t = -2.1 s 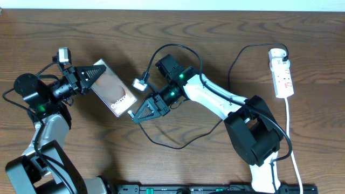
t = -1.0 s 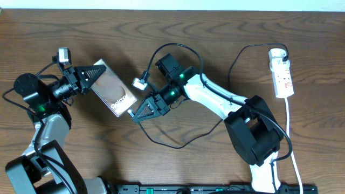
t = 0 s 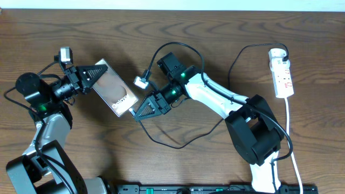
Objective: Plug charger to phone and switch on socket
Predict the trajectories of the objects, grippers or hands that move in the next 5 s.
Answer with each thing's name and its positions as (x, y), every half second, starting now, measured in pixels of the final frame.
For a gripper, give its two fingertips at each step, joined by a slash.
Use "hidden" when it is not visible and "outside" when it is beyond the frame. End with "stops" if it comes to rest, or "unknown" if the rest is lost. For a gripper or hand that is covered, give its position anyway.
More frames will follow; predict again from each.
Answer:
Galaxy smartphone: (114, 88) (115, 88) (115, 88) (114, 87) (115, 85) (115, 83) (115, 81) (115, 86) (113, 90) (115, 100) (115, 107)
black charging cable: (223, 119) (223, 119) (223, 119) (223, 118) (223, 118) (223, 117) (224, 116) (225, 114) (227, 113) (231, 113) (232, 115)
robot's left gripper: (106, 67)/(106, 67) (107, 67)/(107, 67) (107, 67)/(107, 67) (106, 66)/(106, 66) (108, 64)/(108, 64) (109, 61)/(109, 61) (108, 60)/(108, 60) (114, 65)/(114, 65) (101, 67)/(101, 67) (105, 93)/(105, 92) (103, 105)/(103, 105)
robot's right gripper: (135, 118)/(135, 118) (135, 118)/(135, 118) (135, 118)/(135, 118) (134, 117)/(134, 117) (133, 115)/(133, 115) (133, 111)/(133, 111) (134, 109)/(134, 109) (137, 107)/(135, 104) (140, 100)/(149, 98) (176, 96)/(196, 98) (183, 94)/(204, 96)

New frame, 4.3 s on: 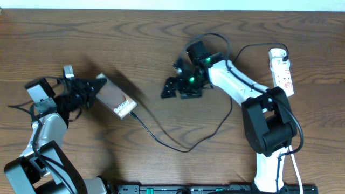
Galaxy smartphone: (114, 96) (115, 104) (116, 112) (117, 118) (122, 118) stops
black charging cable: (230, 112) (232, 114) (233, 116) (234, 117) (237, 117) stops
robot's left gripper: (105, 79)/(105, 79) (101, 102)/(101, 101) (105, 106)/(105, 105) (106, 110)/(108, 105) (106, 116)/(110, 106) (106, 123)/(111, 110) (89, 116)/(101, 97) (108, 88)/(127, 82) (115, 89)/(138, 84) stops
robot's right gripper: (161, 96)/(179, 97) (182, 94)/(203, 96) (183, 94)/(204, 96) (183, 94)/(204, 96) (183, 94)/(204, 96) (183, 94)/(204, 96) (183, 95)/(204, 97) (196, 83)/(219, 85) (295, 28)/(328, 39) (292, 55)/(307, 65) (288, 58)/(307, 65)

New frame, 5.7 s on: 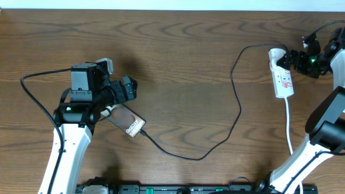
robot's left gripper: (113, 89)/(136, 83) (113, 88)/(136, 83) (113, 89)/(136, 83) (113, 90)/(136, 84) (113, 90)/(136, 84) (113, 91)/(136, 85) (113, 91)/(136, 85) (113, 91)/(136, 85) (108, 96)/(132, 90) (80, 84)/(113, 85) (87, 101)/(119, 105)
robot's right gripper: (278, 63)/(297, 69) (269, 66)/(287, 71) (269, 66)/(287, 72) (269, 66)/(287, 72) (267, 65)/(285, 71) (267, 66)/(284, 73) (303, 43)/(330, 58) (325, 33)/outside stops

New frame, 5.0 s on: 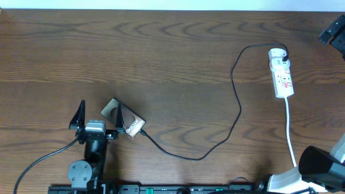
robot's left gripper: (87, 101)/(119, 105) (86, 112)/(114, 109) stops
robot's right gripper: (325, 33)/outside (325, 33)/outside (325, 33)/outside (325, 33)/outside (325, 33)/outside (317, 19)/(344, 41) (263, 34)/(289, 46) (255, 86)/(284, 91) (249, 108)/(277, 109) stops

